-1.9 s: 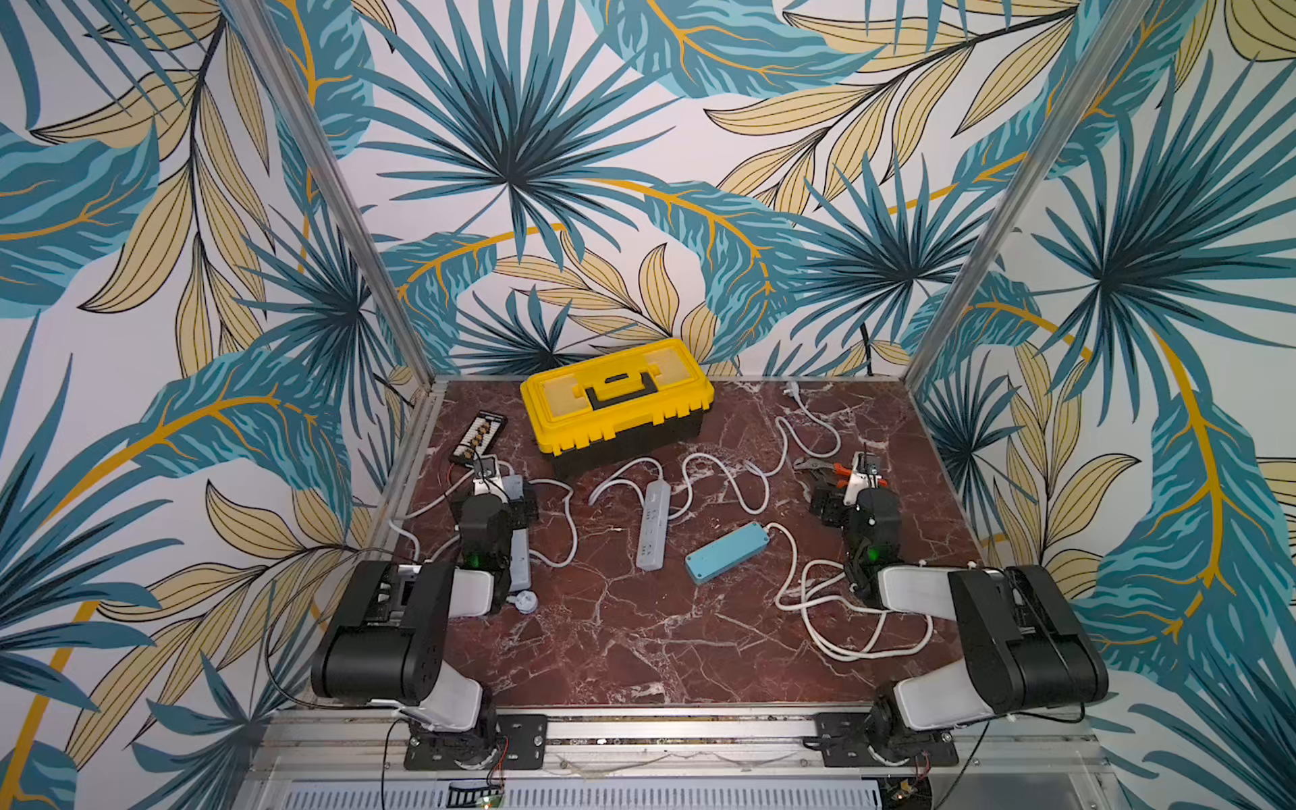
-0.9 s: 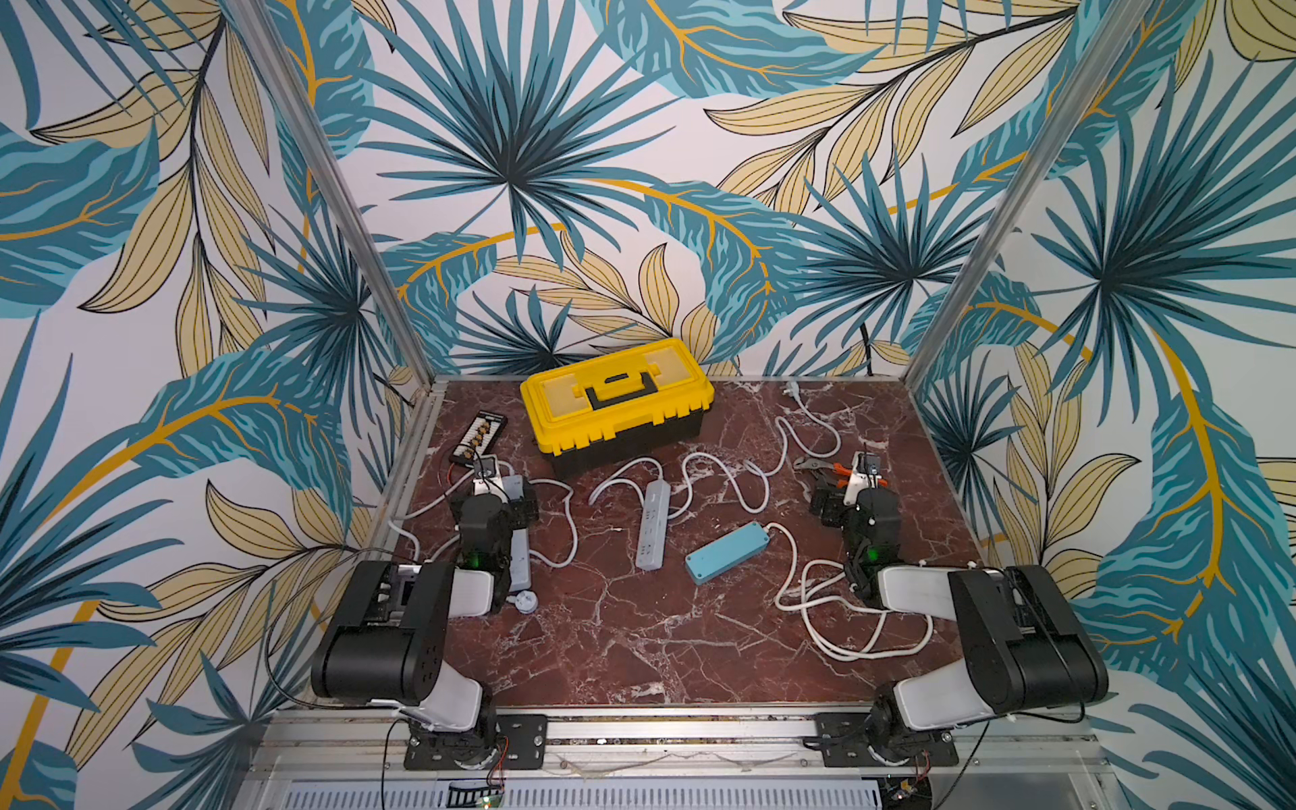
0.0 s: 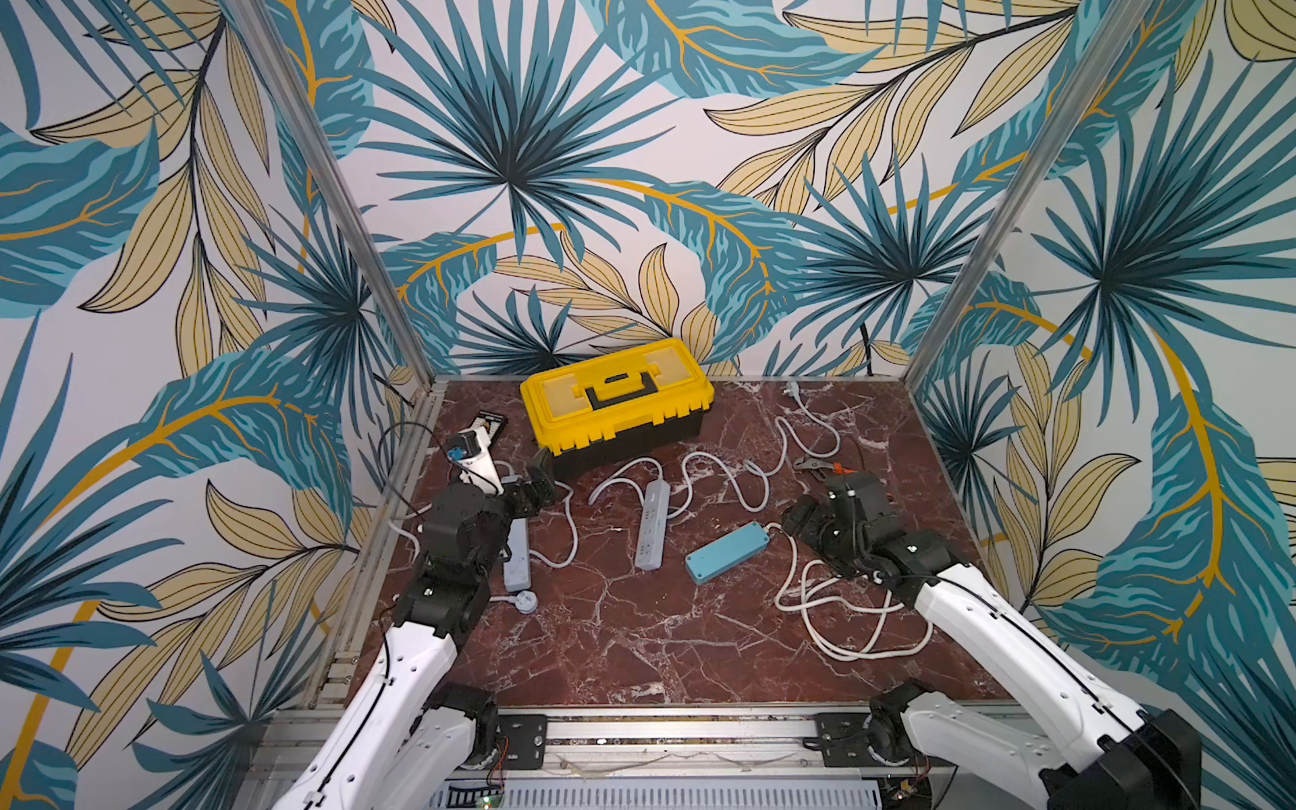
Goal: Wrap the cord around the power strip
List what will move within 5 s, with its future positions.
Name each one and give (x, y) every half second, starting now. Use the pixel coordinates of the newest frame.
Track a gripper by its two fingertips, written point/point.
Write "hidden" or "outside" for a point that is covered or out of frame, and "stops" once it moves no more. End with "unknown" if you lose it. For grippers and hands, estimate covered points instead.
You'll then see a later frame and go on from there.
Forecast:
teal power strip: (727, 551) (727, 551) (730, 559) (741, 568) (743, 559) (738, 553) (732, 540) (736, 537) (733, 533) (709, 474) (711, 420)
white power cord: (850, 597) (850, 597) (850, 597) (850, 597) (850, 596) (849, 594) (847, 590) (848, 589) (848, 588) (841, 567) (822, 543)
robot's left gripper: (494, 460)/(548, 451) (598, 501)/(650, 512) (568, 491)/(620, 491) (585, 515)/(636, 519) (666, 569)/(711, 566) (702, 568)/(739, 562) (726, 559)/(738, 558) (727, 556)/(740, 557) (731, 556)/(743, 558) (705, 492)/(718, 492) (707, 449)/(720, 451)
robot's right gripper: (785, 515)/(823, 544) (726, 522)/(769, 551) (727, 534)/(761, 555) (742, 543)/(765, 557) (738, 521)/(761, 536) (735, 515)/(756, 533) (728, 500)/(747, 519) (735, 494)/(764, 517) (729, 492)/(748, 509) (769, 467)/(811, 483) (780, 511)/(824, 497)

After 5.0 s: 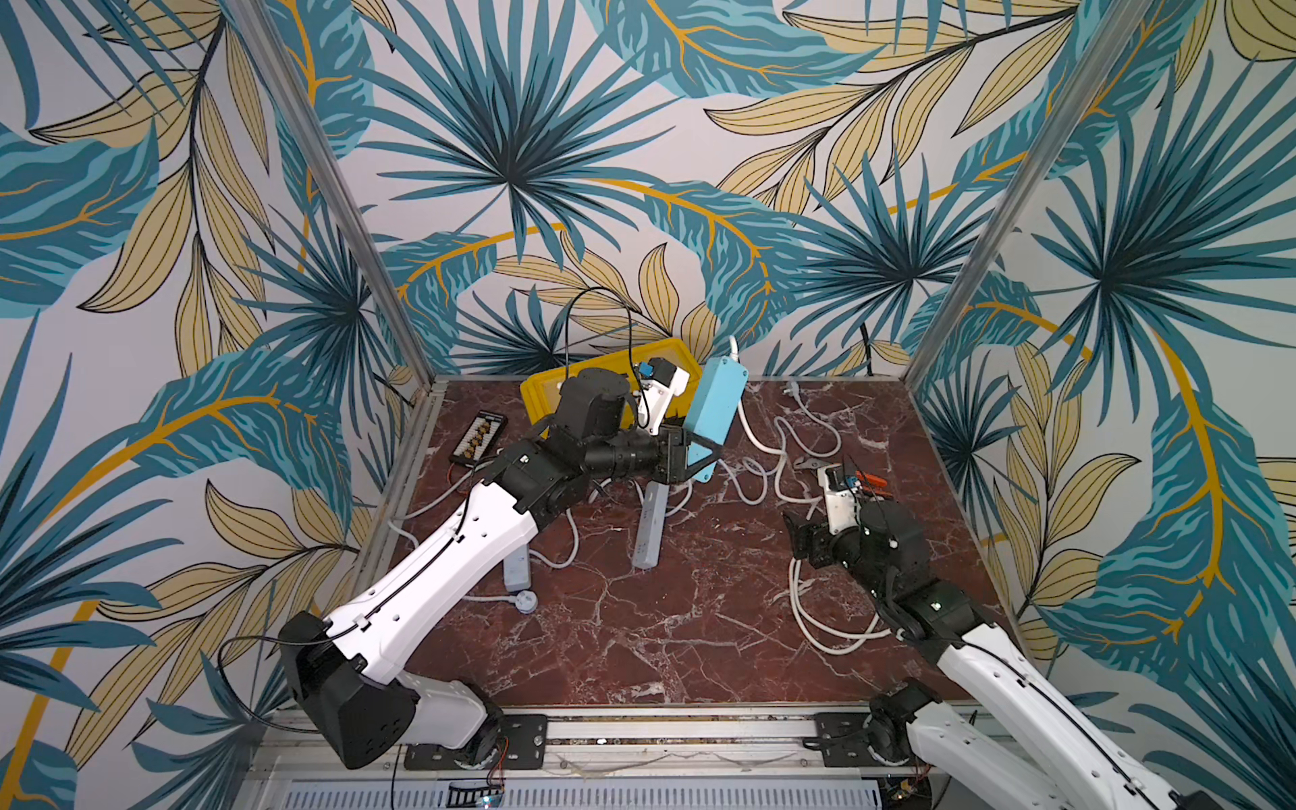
teal power strip: (711, 419) (711, 427) (683, 413) (700, 461) (716, 497) (719, 462) (702, 426) (656, 375) (676, 423) (698, 419) (719, 415)
white power cord: (822, 543) (822, 545) (820, 537) (832, 551) (828, 542) (819, 546) (811, 531) (796, 510) (814, 533) (809, 516) (804, 500)
robot's left gripper: (707, 448)/(720, 450) (704, 454)/(717, 457) (672, 430)/(685, 432) (665, 465)/(675, 478) (691, 505)/(695, 523) (701, 477)/(708, 496) (706, 454)/(716, 470) (646, 401)/(661, 410) (650, 442)/(660, 455) (697, 510)/(700, 528) (702, 445)/(711, 459)
robot's right gripper: (784, 514)/(829, 501) (763, 471)/(779, 466) (770, 492)/(773, 490) (781, 487)/(783, 484) (764, 436)/(768, 431) (736, 472)/(768, 444) (746, 473)/(784, 464) (753, 484)/(756, 483) (756, 451)/(758, 448) (731, 399)/(733, 397) (729, 457)/(756, 435)

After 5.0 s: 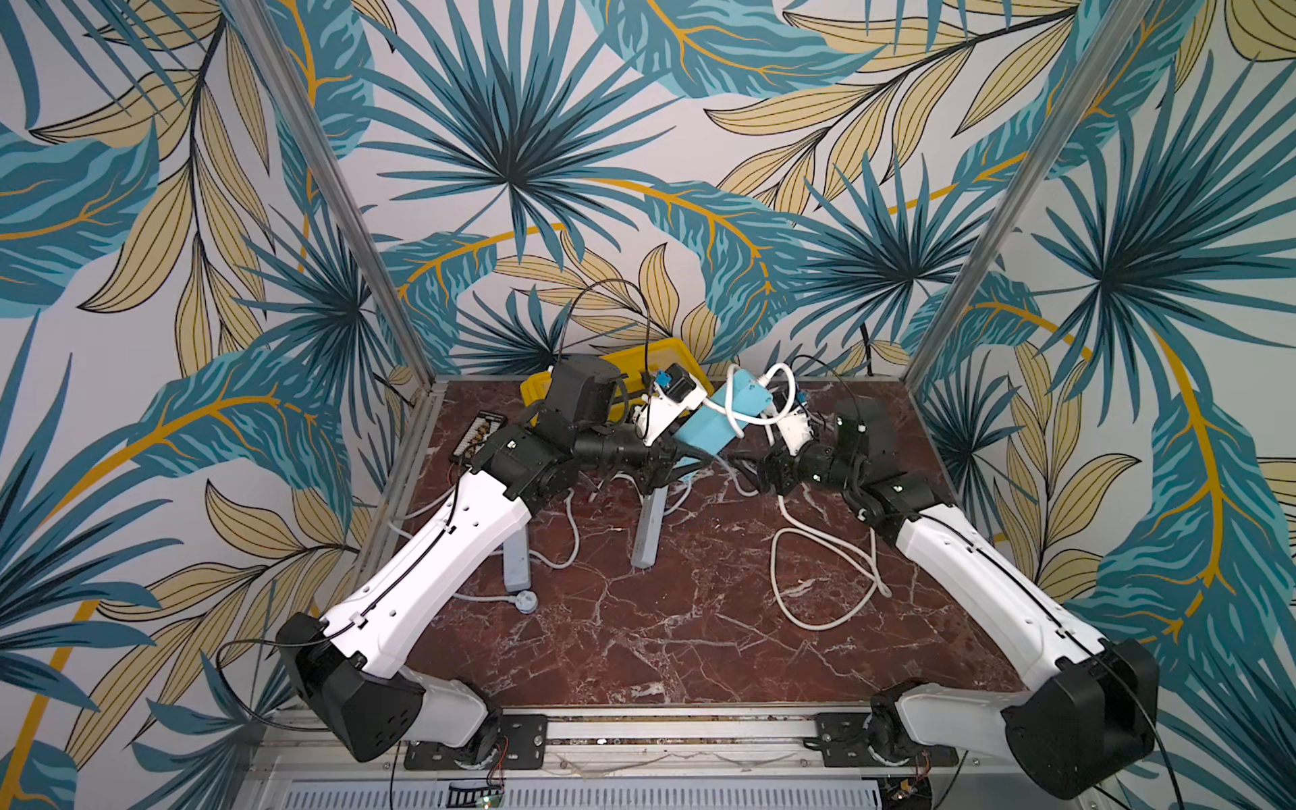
teal power strip: (719, 415) (704, 396) (681, 386) (682, 435) (728, 510) (735, 465) (721, 422) (721, 413) (713, 402) (650, 374) (691, 458)
white power cord: (804, 500) (791, 489) (777, 488) (775, 506) (789, 522) (794, 507) (787, 486) (784, 484) (770, 482) (758, 505) (778, 516)
robot's left gripper: (702, 445)/(711, 459) (700, 435)/(711, 447) (641, 396)/(655, 400) (671, 456)/(683, 465) (709, 528)/(711, 544) (714, 472)/(719, 488) (710, 445)/(718, 457) (709, 439)/(718, 451) (701, 434)/(710, 445) (638, 392)/(651, 398) (663, 470)/(672, 482)
robot's right gripper: (729, 457)/(756, 435) (748, 492)/(777, 476) (752, 516)/(754, 515) (740, 479)/(742, 476) (745, 414)/(746, 412) (736, 452)/(756, 434) (766, 465)/(804, 444) (770, 452)/(808, 434) (765, 415)/(771, 412) (748, 463)/(751, 460) (760, 423)/(762, 419)

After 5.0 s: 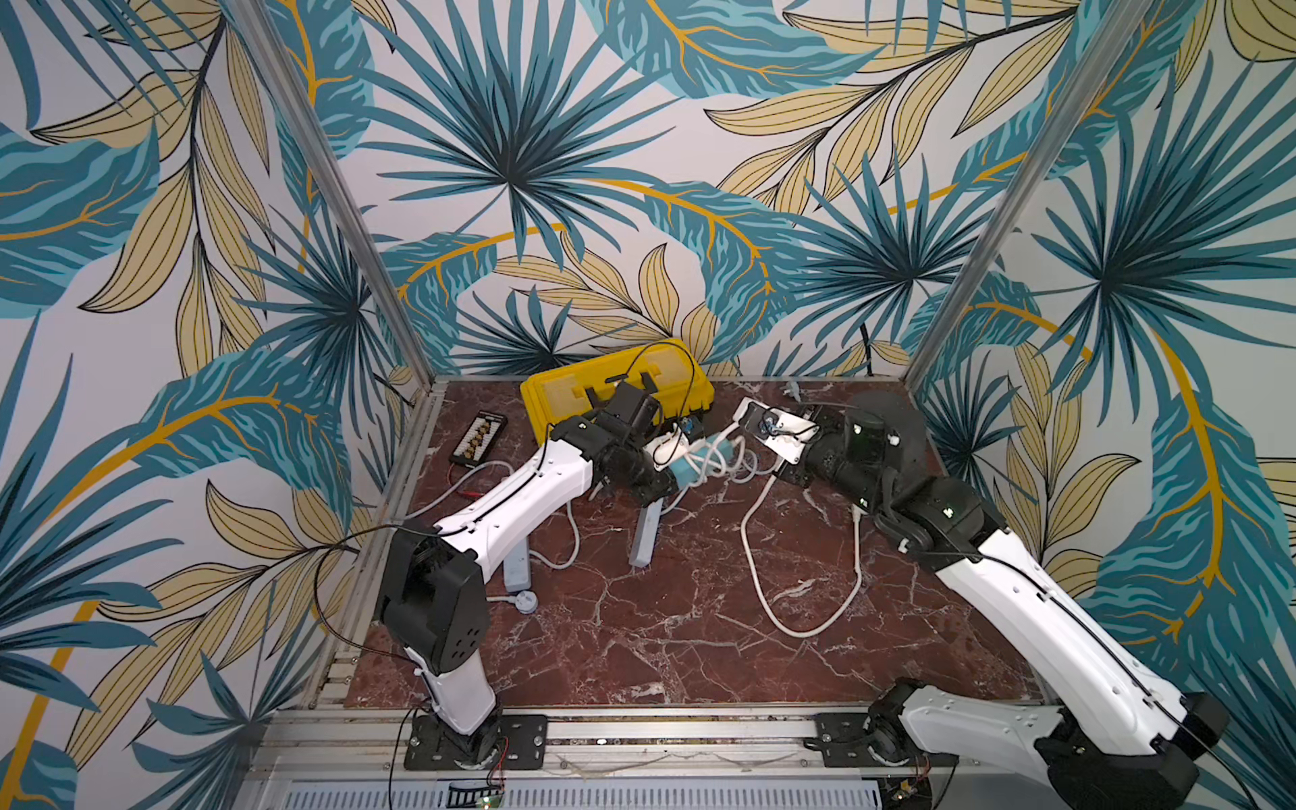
teal power strip: (695, 464) (721, 469) (719, 446) (686, 389) (685, 397) (701, 437) (717, 477) (737, 467) (729, 404) (727, 393) (723, 389)
white power cord: (780, 516) (786, 516) (778, 503) (753, 475) (753, 473) (764, 485) (776, 496) (786, 490) (767, 453) (759, 449) (757, 443)
robot's left gripper: (666, 478)/(675, 491) (699, 511)/(703, 528) (714, 469)/(721, 484) (682, 406)/(695, 412) (636, 388)/(650, 392) (651, 437)/(662, 448) (693, 501)/(697, 518) (715, 483)/(721, 500) (708, 432)/(718, 445) (713, 420)/(724, 431) (725, 429)/(736, 439)
robot's right gripper: (760, 416)/(762, 412) (733, 416)/(738, 410) (731, 455)/(756, 442) (742, 490)/(744, 489) (738, 504)/(740, 502) (738, 484)/(740, 480) (755, 416)/(757, 413) (730, 456)/(746, 442) (753, 484)/(777, 473) (747, 488)/(777, 479) (698, 434)/(728, 431)

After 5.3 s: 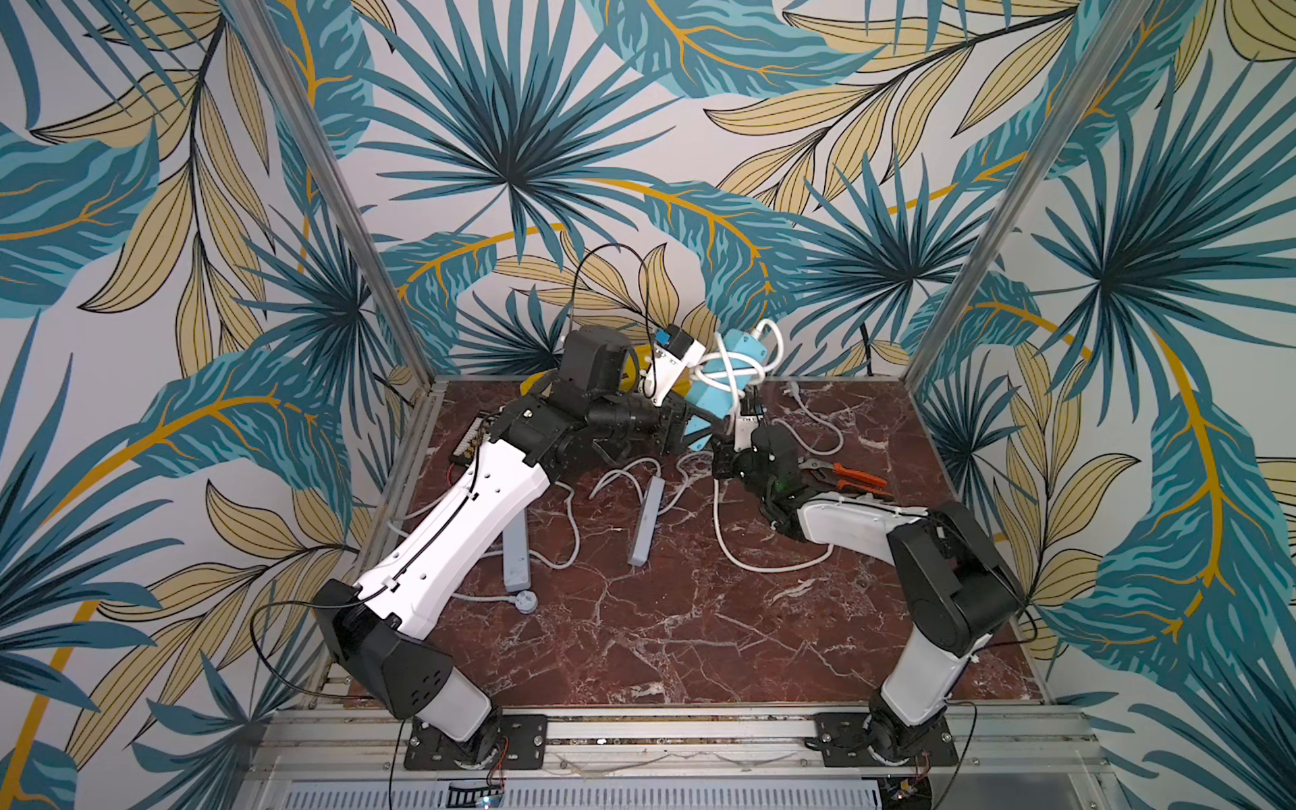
teal power strip: (721, 387) (656, 389) (725, 502) (747, 474) (724, 406) (709, 376) (672, 369) (676, 408) (720, 481) (747, 469) (748, 430)
white power cord: (755, 439) (729, 450) (767, 486) (778, 478) (754, 426) (737, 395) (704, 389) (707, 417) (742, 464) (766, 455) (765, 423)
robot's left gripper: (705, 413)/(717, 421) (638, 414)/(651, 423) (699, 516)/(702, 532) (724, 489)/(728, 507) (710, 414)/(721, 427) (693, 401)/(705, 411) (653, 386)/(667, 393) (660, 435)/(671, 445) (701, 508)/(705, 524) (728, 498)/(731, 516) (736, 461)/(742, 478)
robot's right gripper: (710, 436)/(717, 436) (742, 464)/(745, 462) (742, 407)/(744, 404) (714, 448)/(730, 432) (734, 483)/(757, 473) (727, 468)/(757, 454) (729, 462)/(731, 461) (761, 482)/(763, 480) (751, 415)/(753, 413) (728, 440)/(743, 429) (724, 445)/(738, 440)

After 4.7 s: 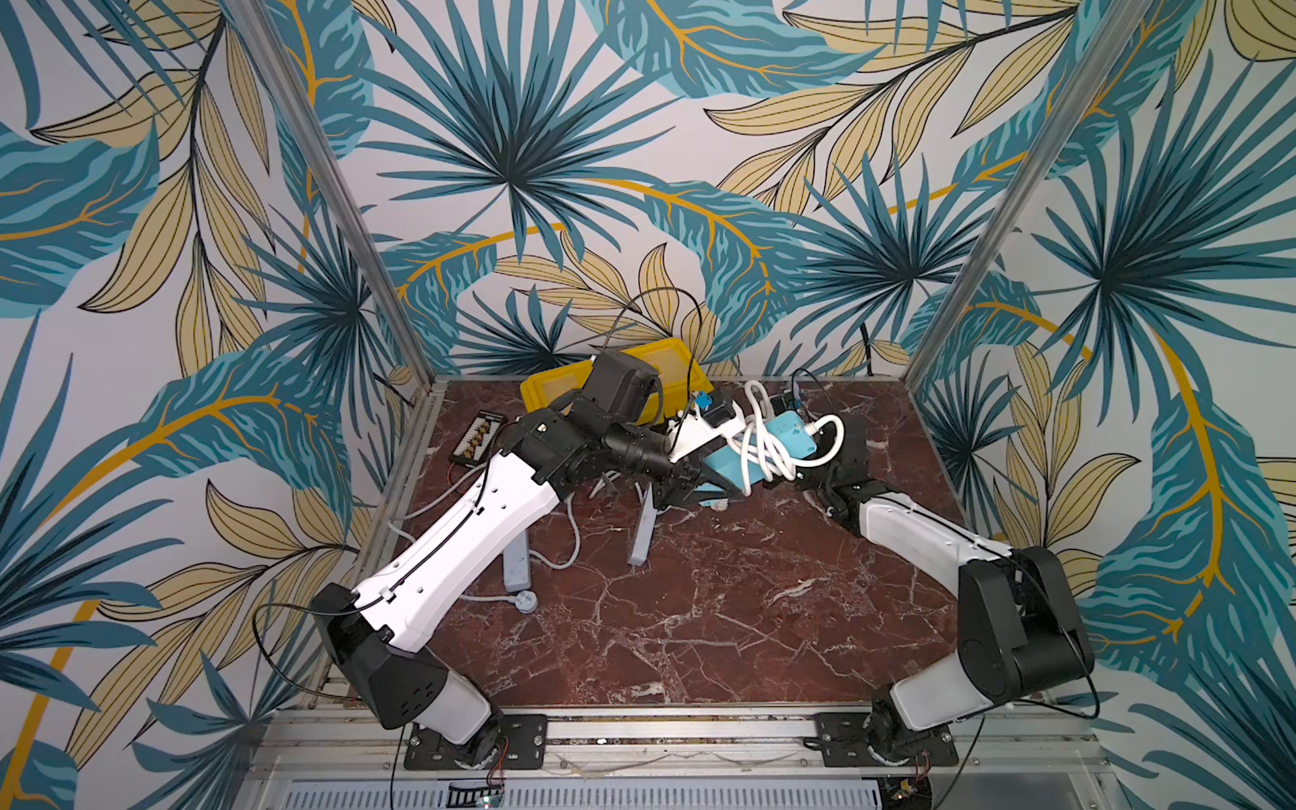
teal power strip: (757, 454) (739, 409) (682, 395) (717, 478) (731, 490) (761, 476) (768, 488) (795, 546) stops
white power cord: (776, 443) (755, 405) (701, 411) (743, 464) (763, 474) (790, 462) (784, 475) (802, 532) stops
robot's left gripper: (734, 475)/(738, 493) (716, 432)/(726, 444) (658, 416)/(670, 426) (693, 494)/(698, 509) (714, 506)/(717, 521) (742, 495)/(744, 508) (745, 479)/(757, 485) (783, 568)/(797, 572) (783, 565)/(798, 567) (786, 563)/(800, 564) (786, 556)/(799, 556)
robot's right gripper: (728, 450)/(746, 441) (722, 452)/(726, 450) (735, 502)/(737, 500) (768, 429)/(769, 427) (753, 447)/(761, 436) (754, 465)/(758, 461) (772, 494)/(775, 494) (808, 571)/(814, 575) (810, 564)/(846, 589) (800, 531)/(838, 559) (798, 515)/(836, 546)

